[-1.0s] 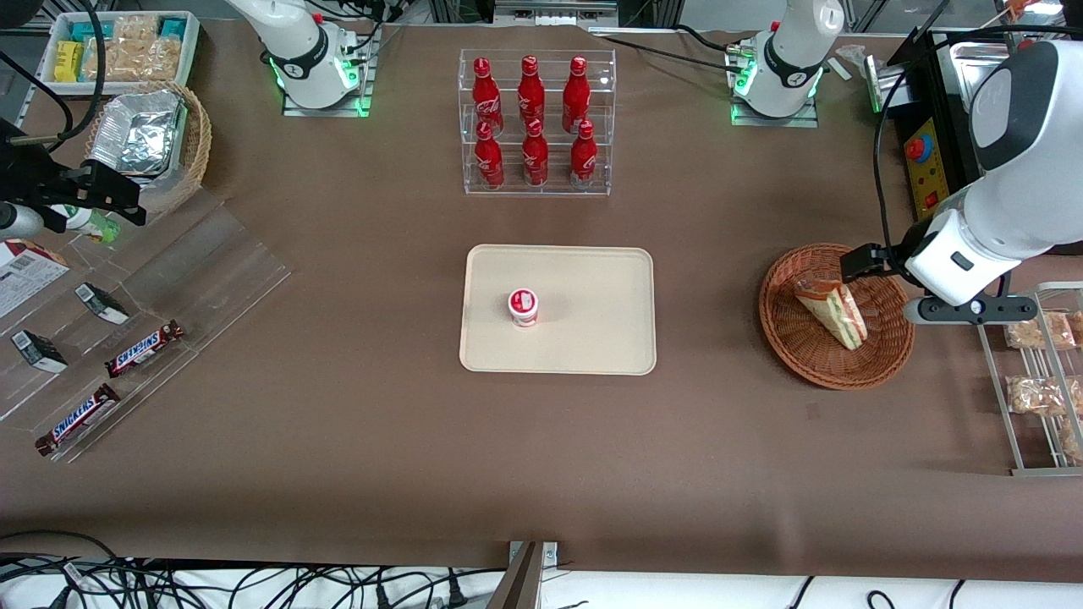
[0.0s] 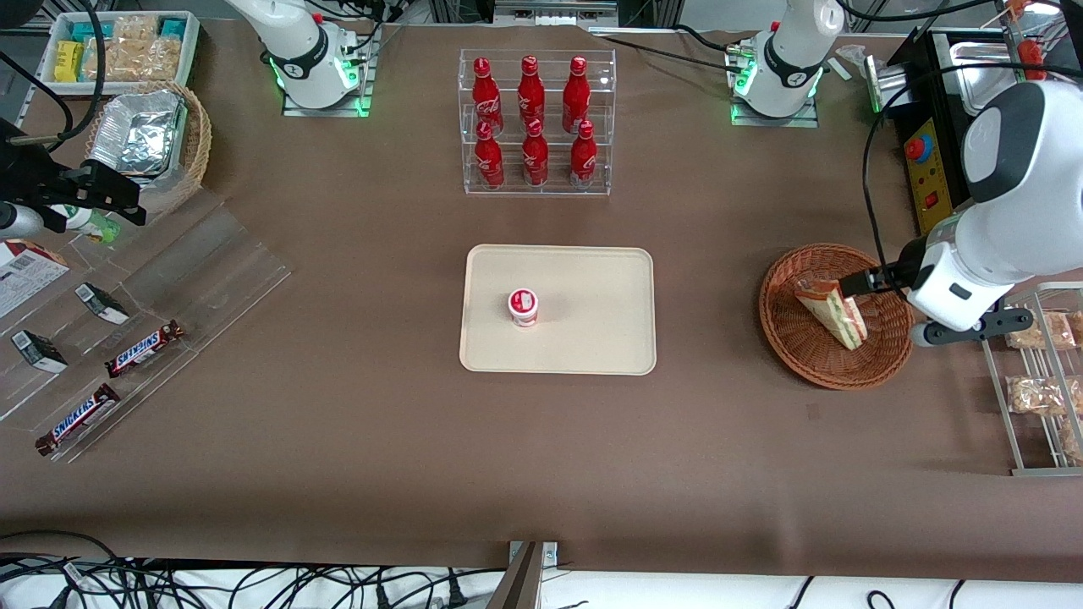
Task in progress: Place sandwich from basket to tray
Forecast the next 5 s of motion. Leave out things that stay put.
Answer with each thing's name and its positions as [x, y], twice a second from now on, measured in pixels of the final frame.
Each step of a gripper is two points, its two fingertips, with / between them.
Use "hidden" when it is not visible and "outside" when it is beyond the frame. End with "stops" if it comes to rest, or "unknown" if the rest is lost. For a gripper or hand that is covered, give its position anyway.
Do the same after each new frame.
wrapped triangular sandwich: [831, 311] [831, 311] [831, 311] [831, 311] [831, 311] [832, 311] [836, 312] [794, 309] [729, 301] [685, 303] [640, 306]
gripper: [846, 292]/[904, 280] [830, 325]/[872, 295] [821, 329]/[855, 295] [823, 326]/[856, 293] [817, 319]/[851, 287] [826, 309]/[841, 296] [846, 304]/[861, 294] [792, 292]/[811, 285] [701, 273]/[721, 271] [628, 276]/[647, 274] [609, 294]/[627, 290]

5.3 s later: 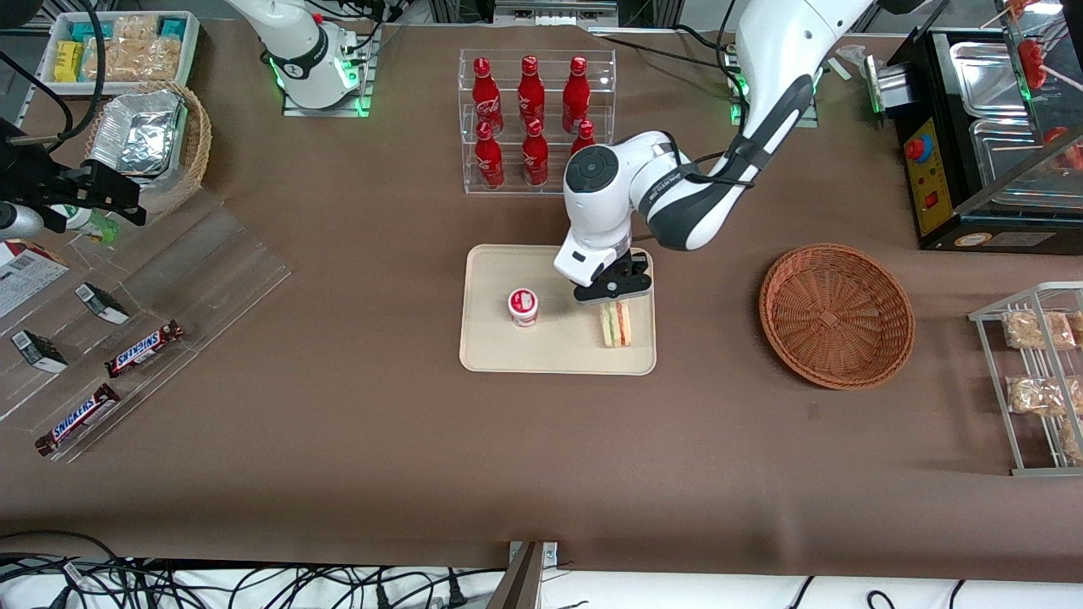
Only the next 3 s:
gripper: [603, 294]/[621, 290] [601, 296]/[619, 292] [598, 297]/[622, 292] [585, 305]/[631, 293] [640, 302]/[694, 286] [720, 309]/[780, 297] [863, 296]/[928, 296]

